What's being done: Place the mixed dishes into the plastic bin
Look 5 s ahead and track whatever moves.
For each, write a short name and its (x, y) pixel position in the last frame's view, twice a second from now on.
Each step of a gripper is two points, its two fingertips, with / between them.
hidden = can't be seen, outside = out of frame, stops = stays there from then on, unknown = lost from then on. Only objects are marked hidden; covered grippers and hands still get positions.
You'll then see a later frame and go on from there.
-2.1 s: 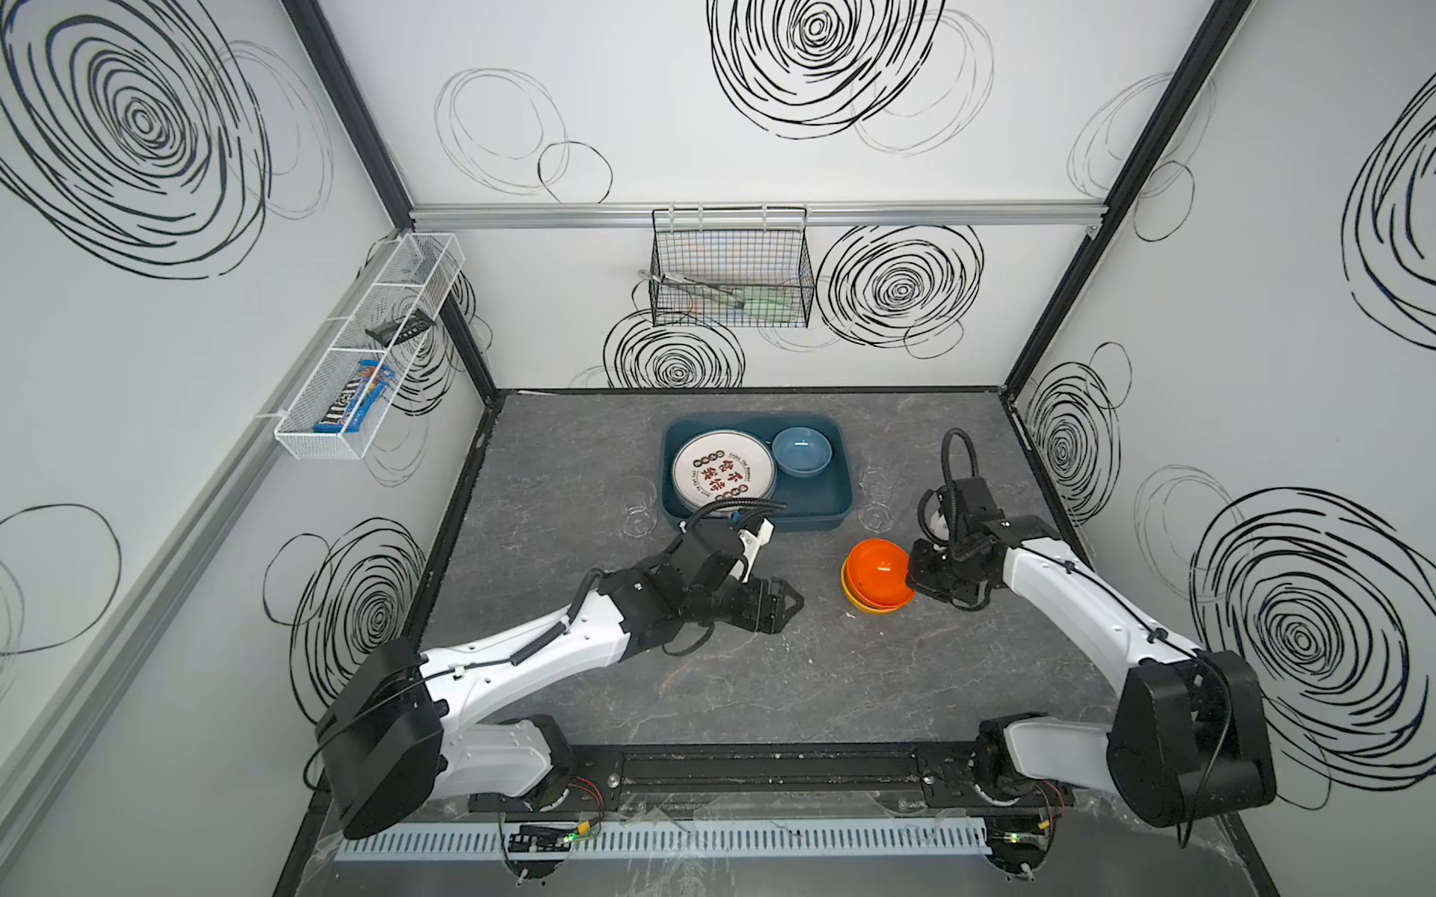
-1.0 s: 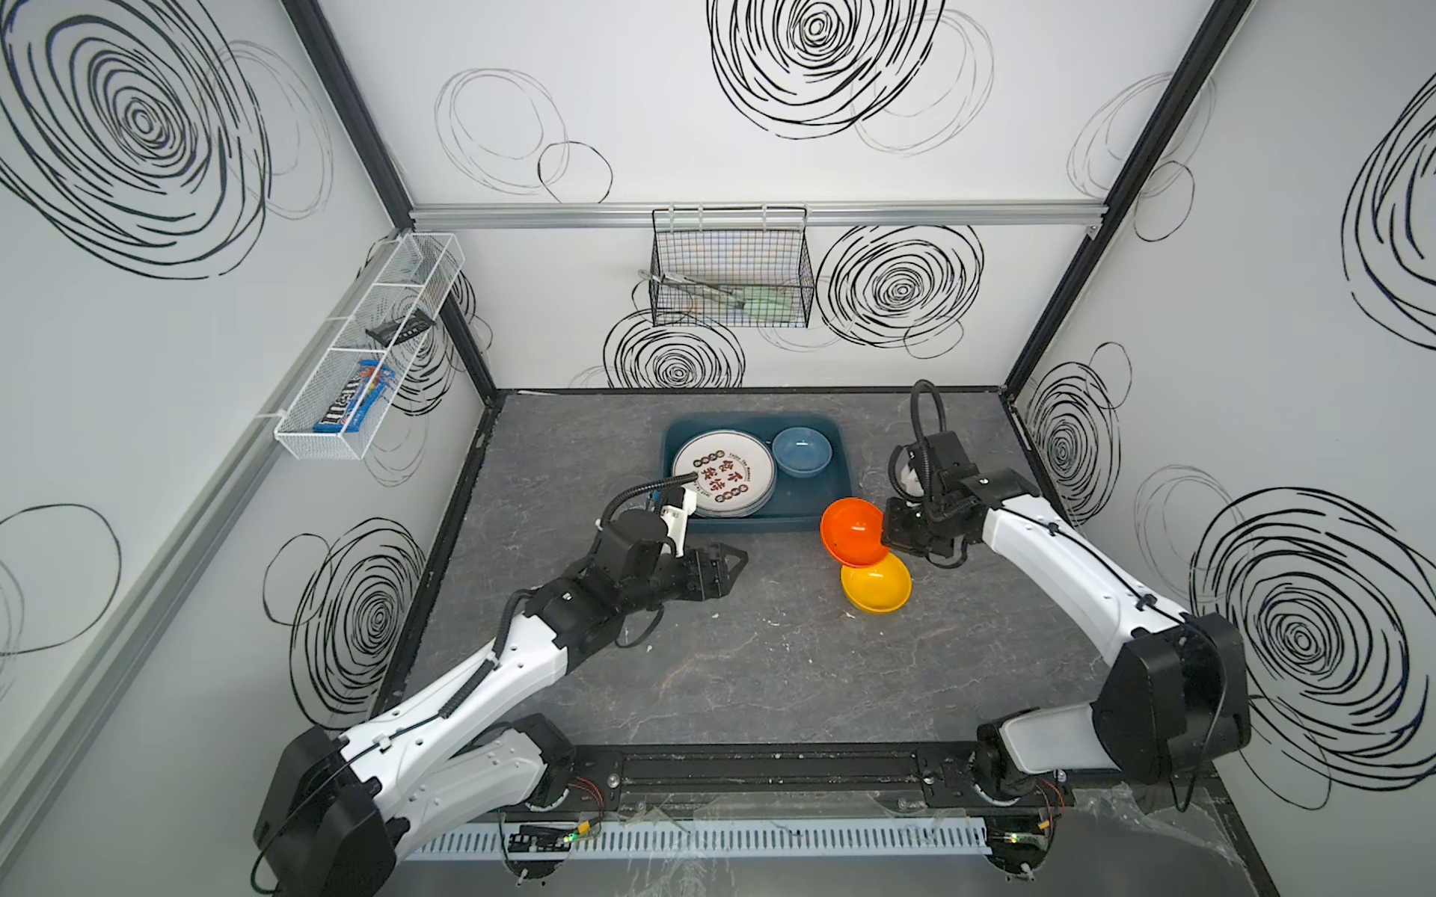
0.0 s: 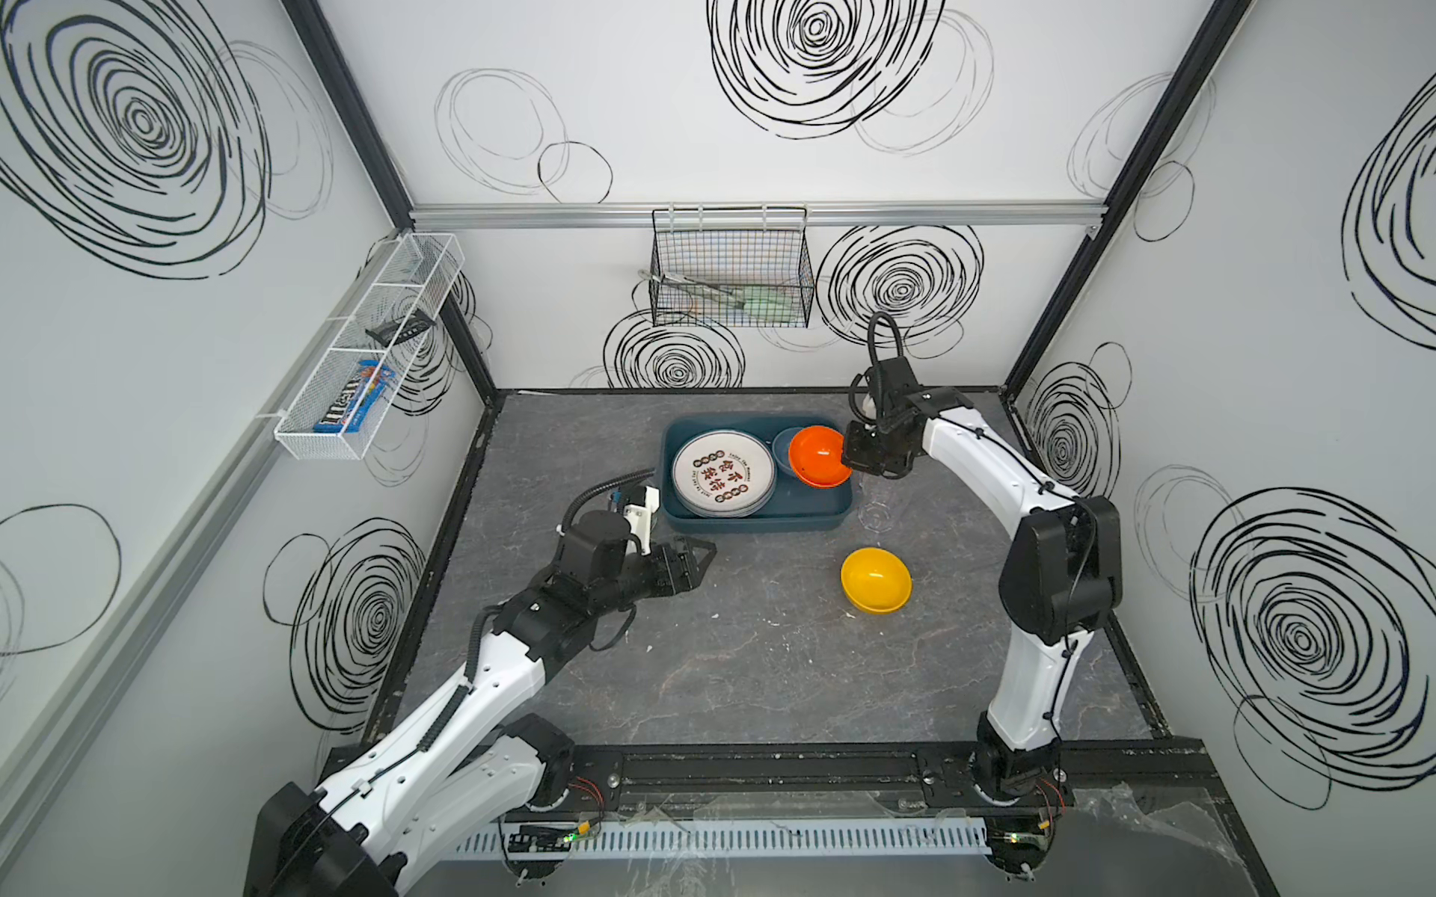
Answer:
left gripper: (718, 547)/(711, 558) (716, 549)/(711, 560) (716, 551)/(711, 562) (716, 553)/(711, 564) (716, 556)/(711, 566) (716, 558)/(711, 567) (716, 559)/(711, 568) (716, 561)/(711, 570) (717, 561)/(712, 570) (729, 563)/(724, 573) (749, 568)/(743, 579)
right gripper: (841, 457)/(850, 460) (833, 441)/(842, 445) (827, 434)/(837, 438) (823, 437)/(832, 441) (819, 441)/(828, 445) (817, 442)/(826, 446) (817, 442)/(826, 446) (816, 441)/(827, 446) (816, 428)/(829, 435) (827, 438)/(840, 447) (846, 478)/(858, 487)

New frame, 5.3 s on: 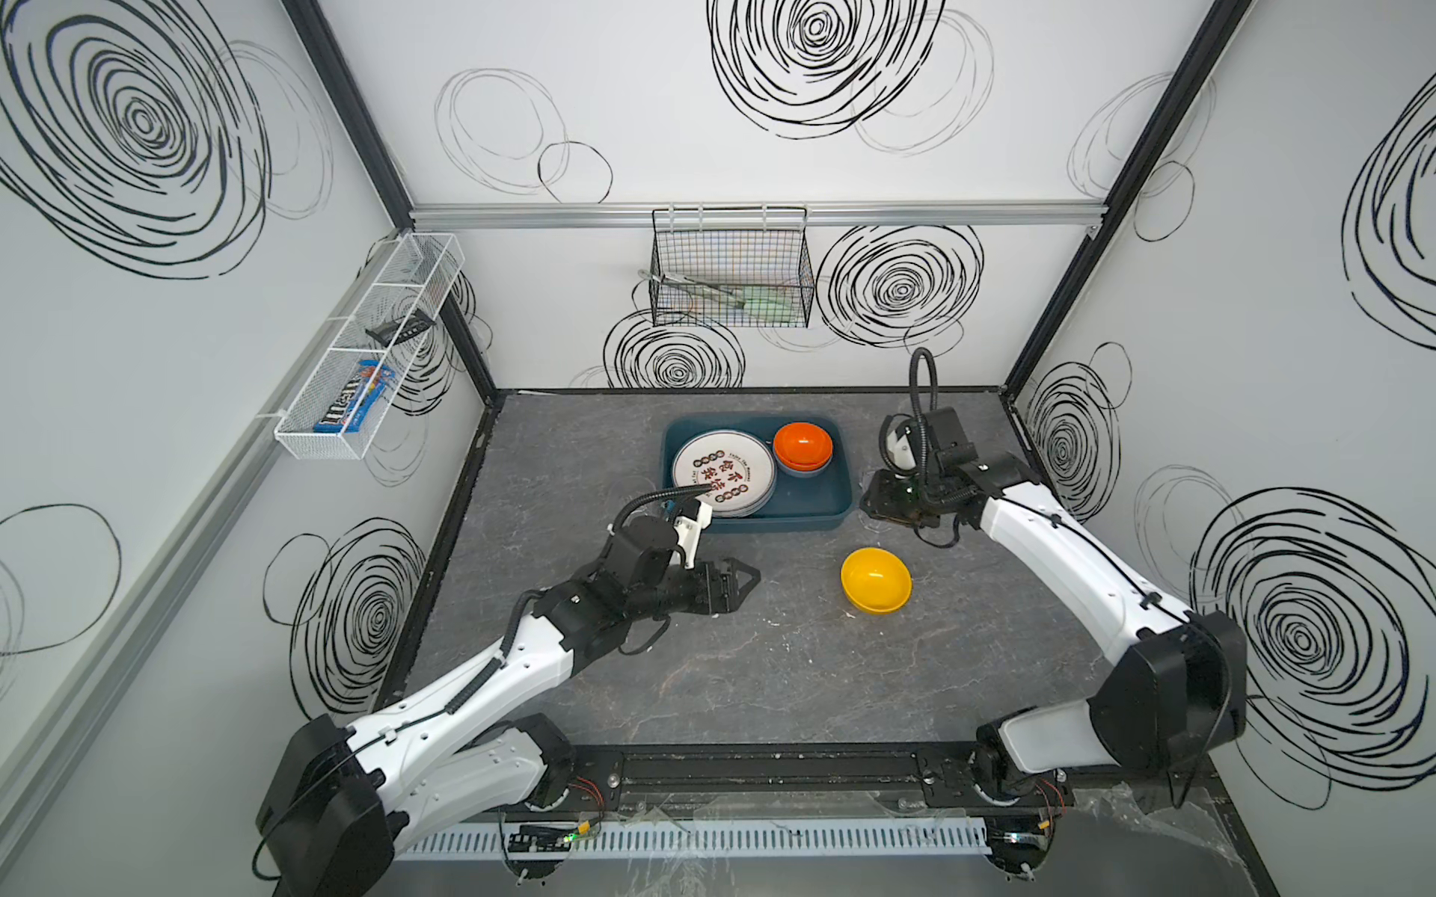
yellow bowl: (875, 581) (875, 581) (875, 581) (875, 581) (865, 579) (839, 555) (823, 514) (821, 468) (819, 448) (814, 434) (812, 428)
left gripper: (763, 572)/(756, 583) (788, 584)/(784, 593) (793, 591)/(789, 600) (792, 594)/(788, 603) (779, 591)/(775, 601) (751, 567)/(746, 578) (732, 551)/(726, 563) (725, 549)/(718, 561) stops
right gripper: (859, 505)/(871, 514) (901, 553)/(913, 565) (896, 580)/(909, 589) (900, 590)/(909, 594) (888, 585)/(896, 592) (864, 559)/(871, 566) (850, 516)/(857, 520) (845, 468)/(854, 472) (842, 448)/(851, 453) (835, 434)/(844, 439) (832, 428)/(841, 433)

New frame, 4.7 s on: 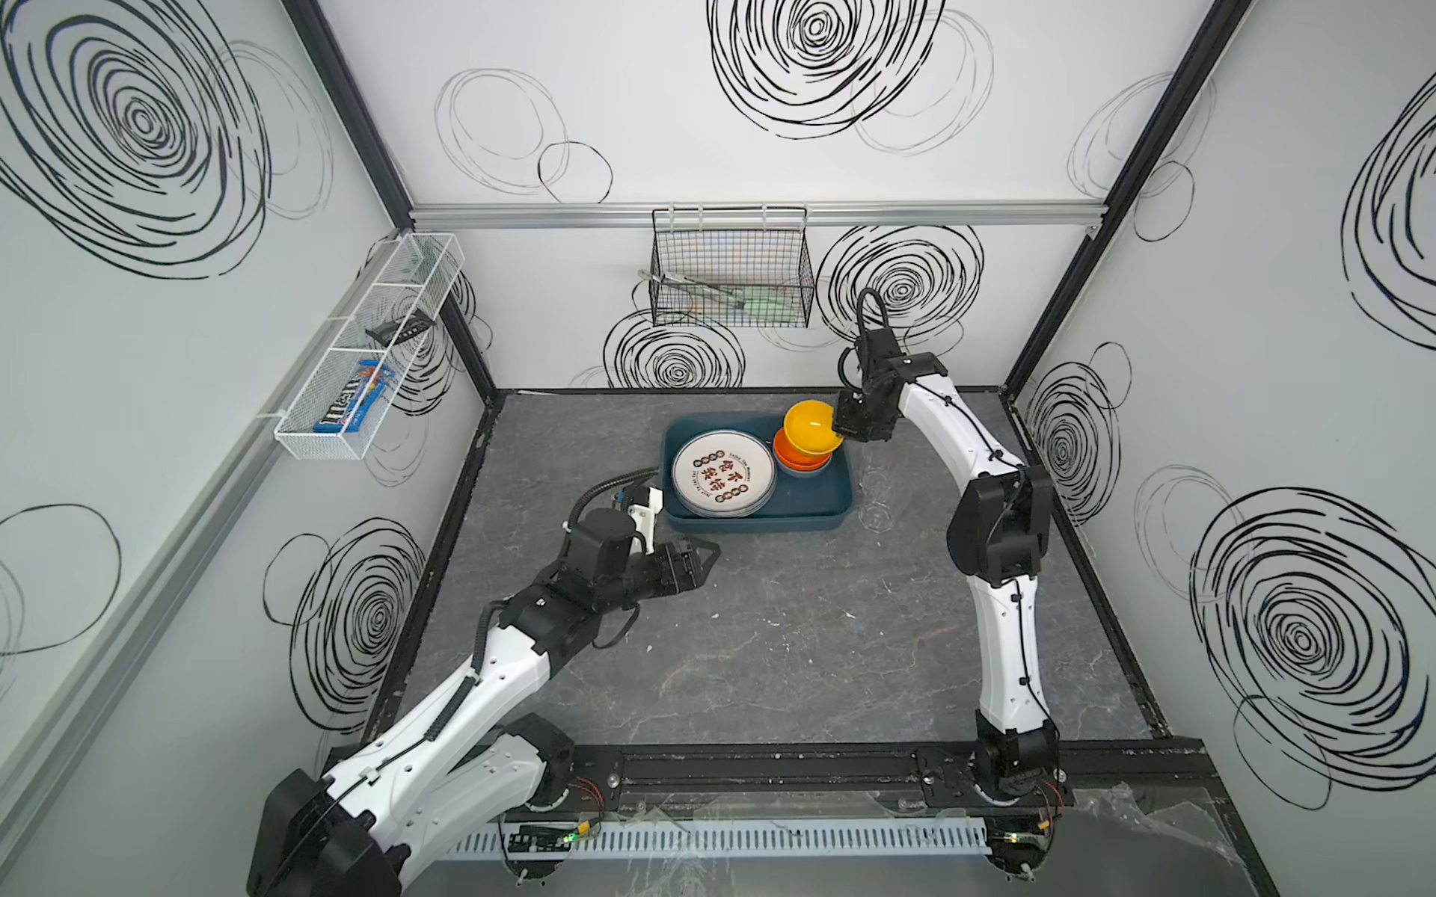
left gripper: (720, 545)/(716, 556) (720, 545)/(716, 556) (720, 545)/(716, 556) (720, 545)/(716, 556) (720, 547)/(716, 556) (711, 544)/(705, 554) (679, 521)/(682, 538) (646, 497)/(658, 520) (630, 486)/(642, 508) stops
right gripper: (832, 428)/(841, 433) (829, 428)/(838, 433) (825, 431)/(834, 436) (820, 434)/(829, 439) (819, 435)/(830, 441) (819, 424)/(832, 433) (816, 442)/(828, 452) (810, 482)/(821, 494) (801, 522)/(814, 536) (802, 538)/(815, 551) (805, 540)/(817, 554)

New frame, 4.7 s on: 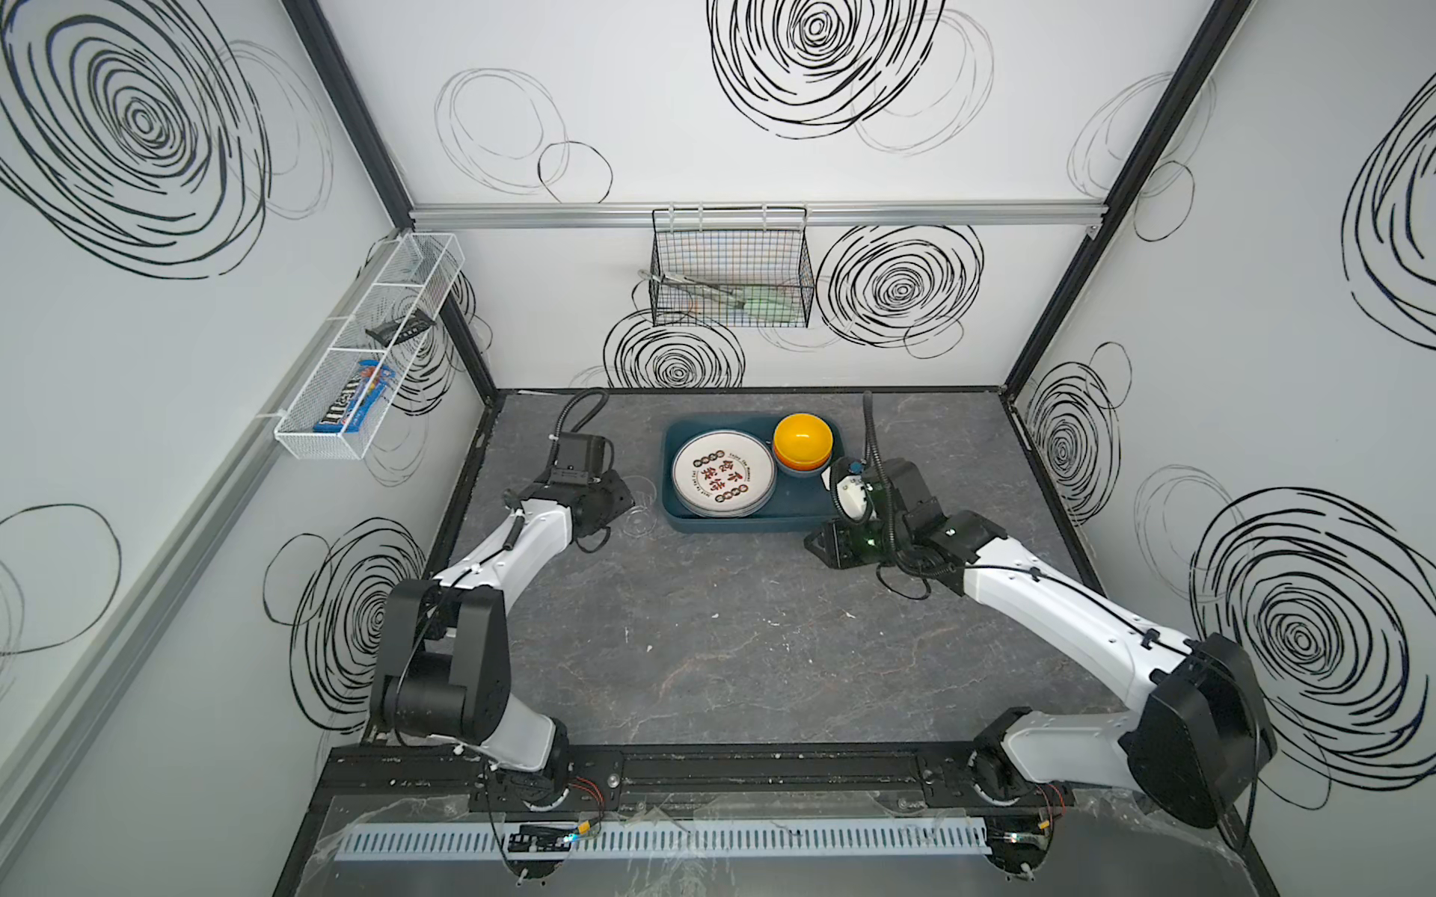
clear glass cup: (628, 502) (628, 502) (630, 504) (640, 494) (698, 513) (754, 532) (764, 535) (773, 529) (788, 512) (808, 490) (821, 475)
left gripper: (624, 489)/(633, 507) (623, 491)/(630, 507) (616, 493)/(623, 507) (620, 486)/(625, 503) (674, 500)/(679, 521) (734, 514)/(734, 537) (747, 517)/(747, 539) (750, 511)/(750, 535) (740, 505)/(740, 528) (725, 512)/(722, 531) (720, 525)/(714, 540)
right gripper: (803, 540)/(817, 554) (805, 540)/(817, 554) (805, 540)/(817, 554) (798, 528)/(811, 541) (789, 506)/(802, 523) (778, 506)/(789, 523) (777, 515)/(788, 528) (788, 512)/(797, 522) (811, 495)/(817, 504) (831, 473)/(838, 482) (839, 462)/(846, 471)

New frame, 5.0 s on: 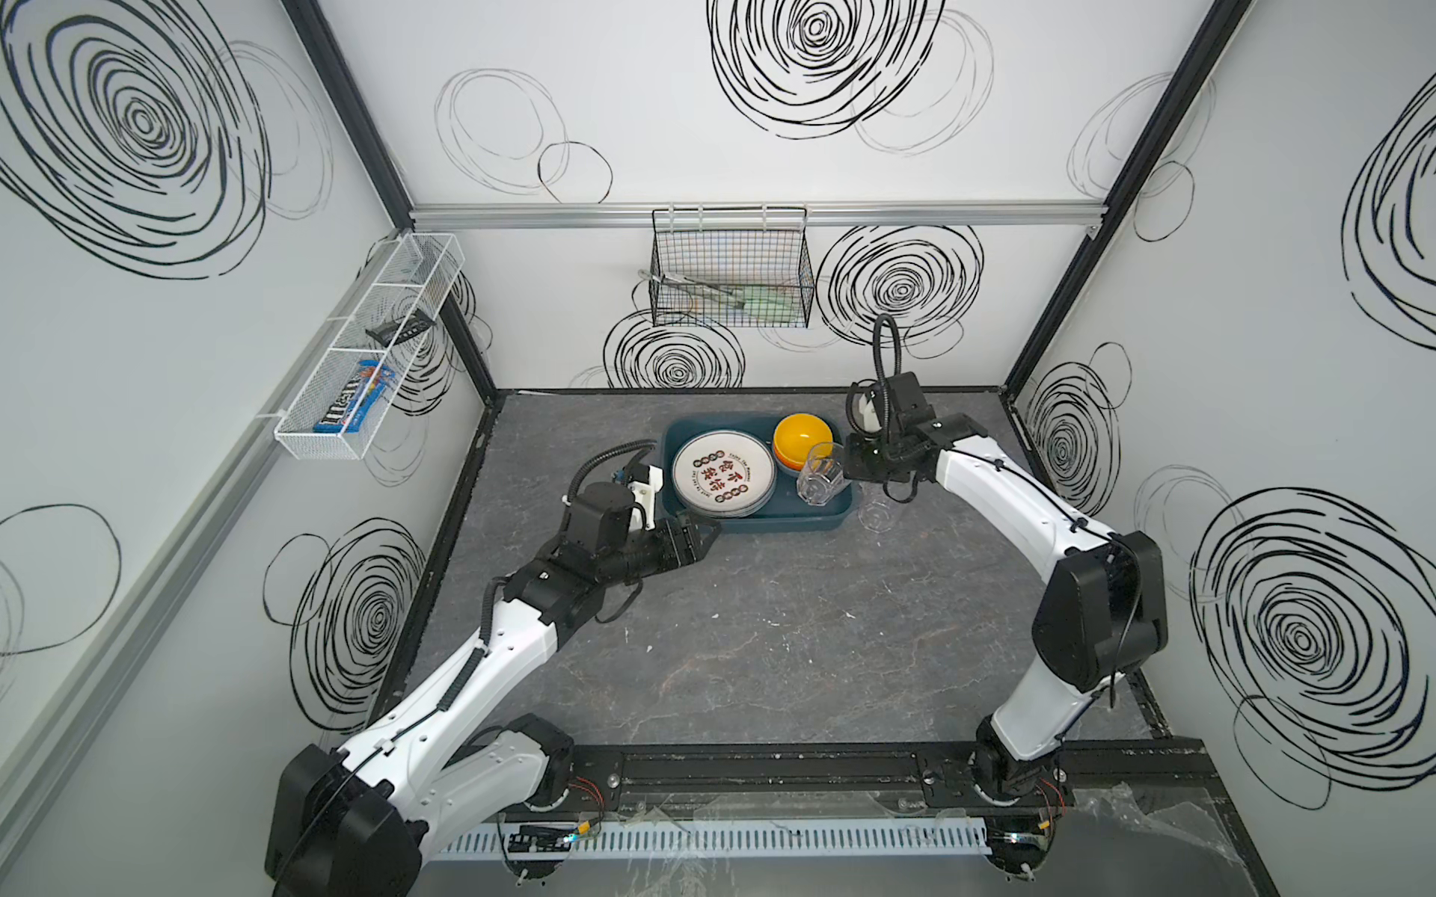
left gripper: (720, 525)/(714, 540) (718, 529)/(711, 544) (715, 533)/(708, 547) (713, 537)/(706, 550) (711, 538)/(704, 552) (709, 540)/(703, 554) (717, 544)/(710, 556) (749, 549)/(742, 560) (776, 552)/(770, 563) stops
right gripper: (839, 462)/(846, 471) (835, 467)/(842, 475) (831, 472)/(837, 480) (825, 476)/(833, 483) (819, 478)/(828, 486) (813, 480)/(824, 489) (820, 466)/(831, 475) (856, 474)/(867, 483) (906, 484)/(918, 496) (902, 491)/(915, 500) (897, 498)/(911, 507)

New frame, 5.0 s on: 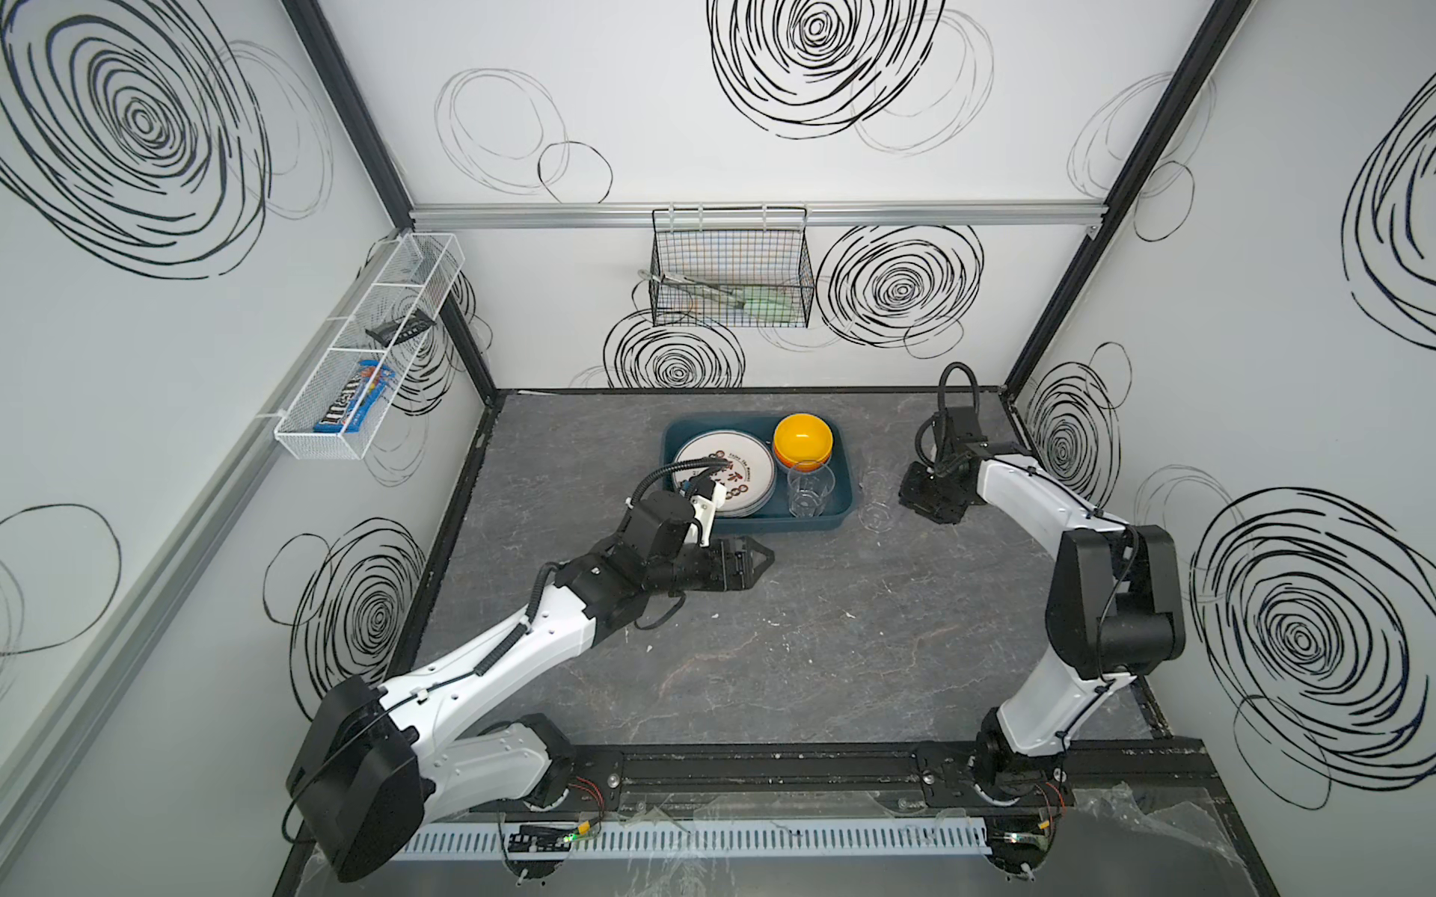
clear glass cup: (877, 514) (877, 514) (877, 513) (875, 511) (871, 482) (848, 461) (828, 456) (818, 461) stops
left gripper: (776, 554)/(770, 563) (772, 555)/(765, 566) (768, 555)/(761, 567) (765, 554)/(758, 565) (748, 542)/(741, 556) (730, 531)/(723, 544) (722, 530)/(715, 543) stops
right gripper: (897, 498)/(911, 507) (891, 499)/(902, 507) (889, 500)/(898, 507) (891, 500)/(900, 507) (883, 478)/(891, 485) (863, 460)/(870, 466) (842, 451)/(848, 458) (832, 454)/(838, 460) stops

